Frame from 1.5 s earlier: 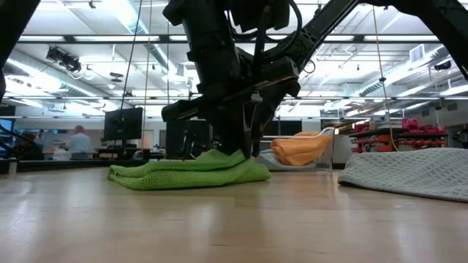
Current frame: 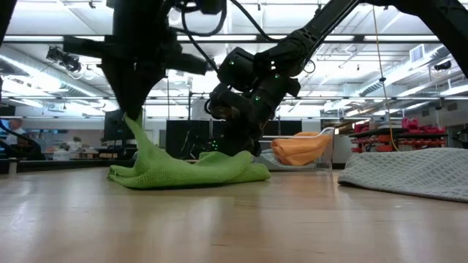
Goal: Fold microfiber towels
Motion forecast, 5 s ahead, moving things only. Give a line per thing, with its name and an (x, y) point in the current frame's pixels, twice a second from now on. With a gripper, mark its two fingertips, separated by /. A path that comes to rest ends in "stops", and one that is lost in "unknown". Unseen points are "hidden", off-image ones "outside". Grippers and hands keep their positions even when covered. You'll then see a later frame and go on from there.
robot's left gripper: (129, 120)/(131, 120) (105, 119)/(118, 124) (175, 109)/(198, 101) (259, 133)/(265, 129) (251, 161)/(252, 161) (217, 142)/(219, 141) (192, 100)/(194, 99) (163, 86)/(165, 86) (102, 55)/(104, 55) (93, 50)/(94, 49) (95, 41)/(97, 39)
robot's right gripper: (216, 167)/(216, 167) (215, 167)/(215, 167) (216, 167)/(216, 167) (217, 166)/(217, 166) (218, 167)/(218, 167) (217, 167)/(217, 167) (225, 170)/(225, 170) (232, 134)/(232, 135) (250, 79)/(251, 85) (248, 122)/(251, 128) (248, 138)/(251, 144)

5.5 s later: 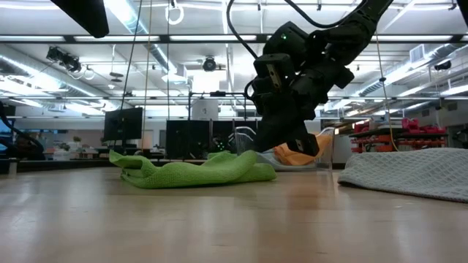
green microfiber towel: (193, 170) (193, 170) (192, 170) (190, 168) (187, 166) (183, 165) (177, 164) (174, 164) (175, 169) stops
robot's left gripper: (103, 38)/(105, 35) (106, 36)/(109, 33) (110, 35)/(112, 32) (113, 34)/(115, 32) (119, 28)/(121, 26) (116, 24)/(117, 23) (123, 25)/(124, 24) (132, 24)/(135, 21) (141, 49)/(143, 48) (179, 103)/(180, 103) (183, 147)/(183, 148)
robot's right gripper: (255, 144)/(258, 150) (252, 153)/(255, 158) (251, 151)/(253, 157) (237, 142)/(237, 142) (165, 142)/(165, 142) (158, 128)/(158, 128) (156, 124)/(156, 124) (159, 125)/(162, 130) (171, 112)/(176, 121) (212, 149)/(213, 150) (230, 172)/(230, 172)

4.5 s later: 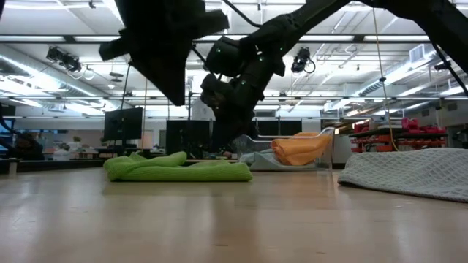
green microfiber towel: (175, 169) (175, 169) (174, 169) (173, 170) (168, 168) stops
robot's left gripper: (179, 103)/(180, 103) (183, 147)/(183, 148) (182, 155)/(183, 156) (178, 173)/(179, 174) (152, 162)/(153, 163) (140, 149)/(141, 150) (137, 141)/(138, 143) (137, 119)/(139, 121) (133, 85)/(136, 85) (135, 43)/(136, 43) outside
robot's right gripper: (212, 149)/(213, 150) (230, 172)/(230, 172) (228, 162)/(229, 162) (224, 170)/(224, 170) (228, 175)/(228, 175) (227, 177)/(227, 177) (233, 179)/(233, 179) (230, 173)/(231, 174) (223, 113)/(226, 117) (270, 53)/(274, 60) (328, 52)/(332, 60)

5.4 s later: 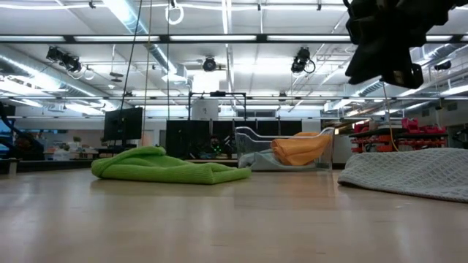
robot's left gripper: outside (129, 13)/(131, 12) (135, 10)/(137, 9) (141, 2)/outside (95, 14)/(97, 12) (67, 15)/(69, 12) (69, 40)/(72, 37) (81, 46)/(83, 44) (84, 39)/(86, 36) stops
robot's right gripper: (347, 77)/(350, 84) (347, 73)/(349, 81) (347, 73)/(349, 81) (359, 69)/(361, 77) (347, 44)/(349, 55) (307, 82)/(312, 92) (260, 131)/(275, 150) (221, 146)/(234, 167) (232, 153)/(246, 171) (242, 163)/(258, 180) (222, 166)/(238, 182)

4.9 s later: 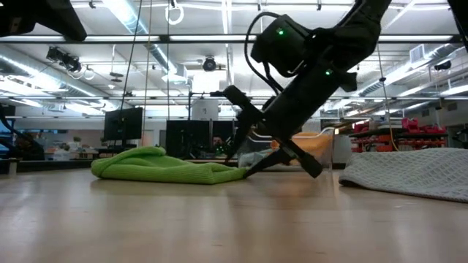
green microfiber towel: (165, 167) (139, 167) (133, 167) (134, 167) (160, 159) (192, 149) (223, 140) (233, 123) (239, 114) (251, 117) (267, 126)
robot's left gripper: (84, 40)/(85, 37) (79, 54)/(80, 52) (38, 71)/(38, 68) (43, 74)/(43, 72) (72, 80)/(73, 78) (105, 84)/(106, 83) (144, 83)/(146, 81) (166, 101)/(168, 100) (202, 117)/(204, 116) (205, 115)/(207, 114) (209, 112)/(211, 110)
robot's right gripper: (229, 166)/(246, 182) (191, 171)/(207, 188) (193, 176)/(202, 186) (197, 176)/(198, 176) (204, 164)/(205, 164) (225, 125)/(225, 125) (246, 106)/(246, 106) (255, 93)/(255, 93) (265, 94)/(265, 94) (272, 87)/(272, 87) (294, 108)/(294, 108)

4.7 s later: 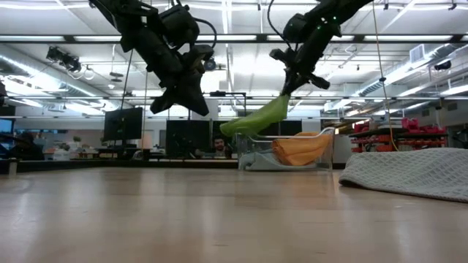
green microfiber towel: (257, 119) (273, 131) (290, 142) stops
robot's left gripper: (206, 115)/(208, 113) (209, 112)/(211, 111) (216, 106)/(218, 104) (215, 107)/(216, 106) (213, 109)/(215, 107) (218, 102)/(220, 100) (245, 95)/(246, 91) (297, 105)/(298, 102) (297, 105)/(299, 100) (296, 109)/(298, 105) (302, 123)/(305, 121)
robot's right gripper: (282, 96)/(282, 96) (302, 116)/(302, 116) (320, 130)/(320, 130) (310, 127)/(315, 128) (307, 121)/(317, 124) (333, 83)/(344, 87) (388, 46)/(402, 58) (437, 21)/(439, 40) outside outside outside

